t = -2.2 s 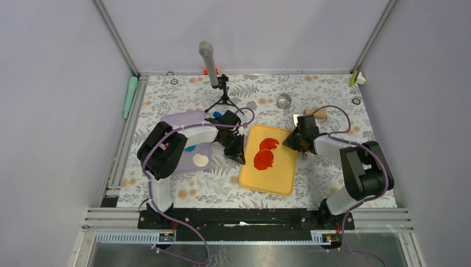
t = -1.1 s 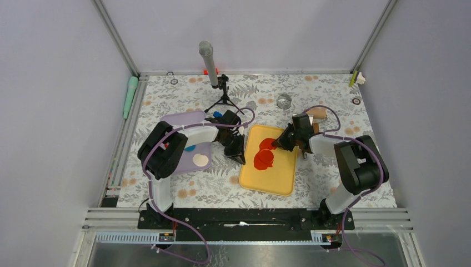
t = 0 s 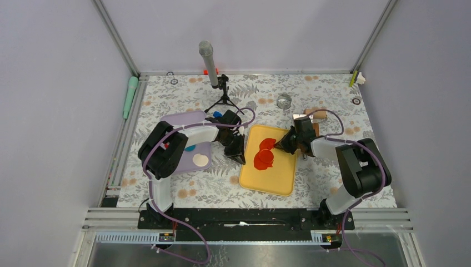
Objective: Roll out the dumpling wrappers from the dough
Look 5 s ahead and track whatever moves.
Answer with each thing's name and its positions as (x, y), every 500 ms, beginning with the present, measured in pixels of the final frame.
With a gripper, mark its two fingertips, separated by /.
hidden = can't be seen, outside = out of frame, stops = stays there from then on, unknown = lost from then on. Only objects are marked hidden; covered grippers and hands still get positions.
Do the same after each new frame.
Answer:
robot's right gripper: (275, 145)/(275, 145) (270, 142)/(270, 142) (274, 141)/(274, 141) (282, 138)/(282, 138) (278, 141)/(278, 141) (273, 142)/(273, 142) (268, 144)/(268, 144) (271, 141)/(271, 141) (276, 154)/(276, 154) (270, 150)/(270, 150) (267, 146)/(267, 146)

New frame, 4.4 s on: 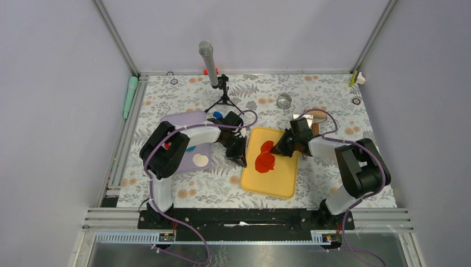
red dough scrap: (267, 146) (266, 146) (265, 145) (265, 146) (267, 148) (267, 148) (267, 148) (263, 149) (256, 154) (258, 163) (265, 174)
robot's left gripper: (246, 166)/(246, 166) (246, 166)/(246, 166) (246, 167)/(246, 167) (246, 168)/(246, 168) (245, 168)/(246, 168) (244, 151)/(252, 150) (248, 150)/(248, 150) stops
robot's right gripper: (271, 151)/(271, 151) (267, 147)/(267, 147) (263, 145)/(263, 145) (261, 146)/(261, 146) (268, 144)/(268, 144) (279, 142)/(280, 143) (273, 142)/(273, 142) (265, 146)/(266, 146) (254, 151)/(255, 151) (253, 159)/(254, 159) (261, 175)/(261, 175)

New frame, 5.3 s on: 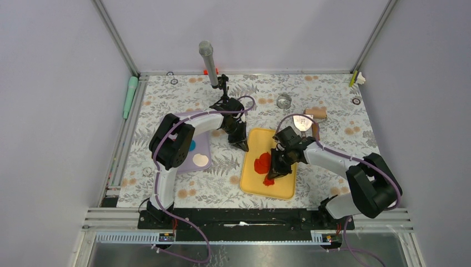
robot's right gripper: (268, 178)/(269, 178) (269, 173)/(275, 174) (261, 157)/(261, 157) (254, 149)/(254, 149) (255, 158)/(256, 158) (256, 163)/(256, 163) (263, 175)/(263, 175) (257, 165)/(257, 165) (252, 160)/(252, 160) (254, 163)/(254, 163) (257, 166)/(257, 166)

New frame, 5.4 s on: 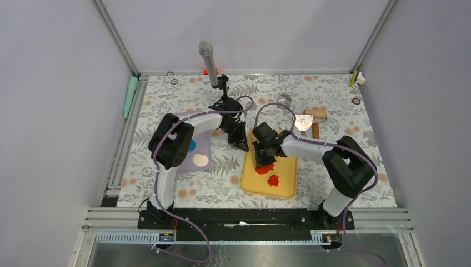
red dough strip: (263, 168) (264, 168) (264, 167) (265, 167) (265, 167) (265, 167) (266, 170) (268, 172) (274, 173) (277, 173) (279, 173)
robot's right gripper: (259, 167)/(259, 167) (264, 170)/(264, 170) (258, 163)/(258, 163) (255, 159)/(255, 159) (257, 158)/(257, 158) (258, 162)/(258, 162) (262, 167)/(262, 167) (267, 171)/(267, 171) (273, 174)/(273, 174) (283, 179)/(283, 179) (282, 174)/(285, 174)

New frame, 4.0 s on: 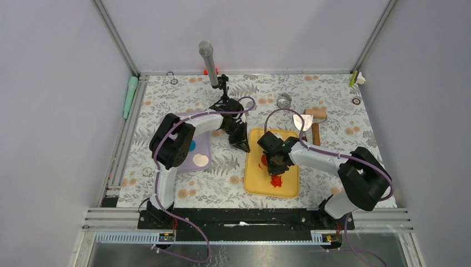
red dough scrap: (276, 181) (279, 183) (281, 185) stops
red dough strip: (274, 173) (277, 173) (279, 173) (280, 173) (280, 173) (280, 173) (280, 173) (281, 174) (283, 180) stops
robot's right gripper: (274, 174)/(274, 174) (284, 179)/(284, 179) (281, 174)/(286, 174) (273, 166)/(274, 166) (257, 160)/(258, 160) (260, 165)/(260, 165) (272, 167)/(272, 167) (277, 172)/(277, 172) (282, 181)/(282, 181) (283, 175)/(288, 176) (281, 168)/(286, 169)

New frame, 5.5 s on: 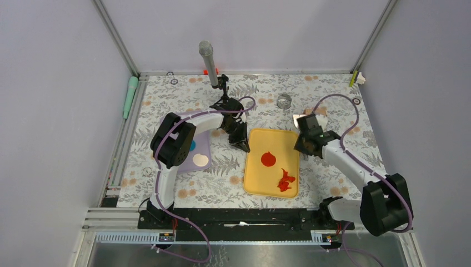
yellow cutting board: (272, 163) (267, 159) (263, 156) stops
round red dough wrapper: (268, 159) (263, 156) (260, 153) stops
red dough scrap: (284, 185) (280, 181) (276, 178) stops
red dough strip: (287, 176) (283, 172) (280, 169) stops
metal spatula with wooden handle: (304, 134) (304, 134) (304, 134) (302, 129) (293, 117) (277, 125) (276, 129) (275, 132) (274, 133) (266, 111) (264, 103)
robot's left gripper: (248, 150)/(249, 150) (246, 148)/(246, 148) (236, 144)/(242, 143) (233, 130)/(247, 128) (252, 112)/(264, 106) (264, 111)/(277, 106) (265, 113)/(272, 110) (265, 116)/(273, 114) (268, 118)/(269, 118) (251, 94)/(251, 94) (252, 86)/(253, 86)
robot's right gripper: (298, 147)/(303, 149) (300, 139)/(311, 143) (299, 145)/(309, 148) (298, 139)/(302, 140) (290, 132)/(294, 133) (276, 136)/(280, 136) (276, 141)/(280, 141) (279, 146)/(283, 145) (276, 147)/(286, 144) (285, 113)/(299, 118) (281, 110)/(282, 117)

